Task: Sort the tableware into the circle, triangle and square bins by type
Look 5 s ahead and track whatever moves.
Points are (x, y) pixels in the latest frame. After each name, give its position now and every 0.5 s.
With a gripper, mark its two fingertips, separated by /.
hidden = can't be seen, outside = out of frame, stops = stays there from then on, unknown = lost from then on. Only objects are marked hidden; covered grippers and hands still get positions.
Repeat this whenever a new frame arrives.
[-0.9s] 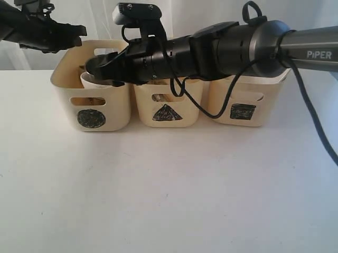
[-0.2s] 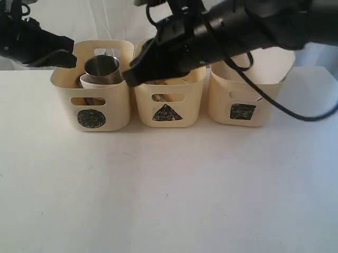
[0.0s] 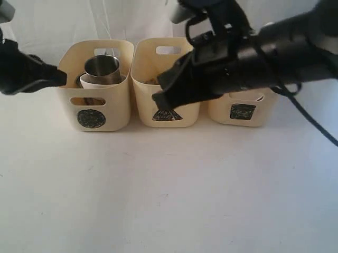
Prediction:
left gripper: (66, 76)/(66, 82) (44, 126)/(45, 135) (37, 121)/(38, 130) (36, 119)/(37, 129) (34, 117)/(36, 127) stops
right gripper: (159, 80)/(155, 101) (210, 113)/(235, 166) (215, 127)/(253, 189) (267, 117)/(295, 185) (309, 110)/(328, 181) outside (337, 190)/(325, 242) (337, 191)/(329, 239) (337, 191)/(333, 240) (337, 191)/(334, 240) outside

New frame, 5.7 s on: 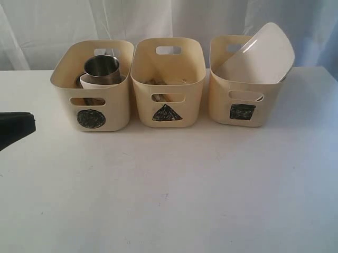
left gripper: (33, 118)/(35, 128) (7, 111)/(10, 122) outside outside outside outside outside outside outside outside outside

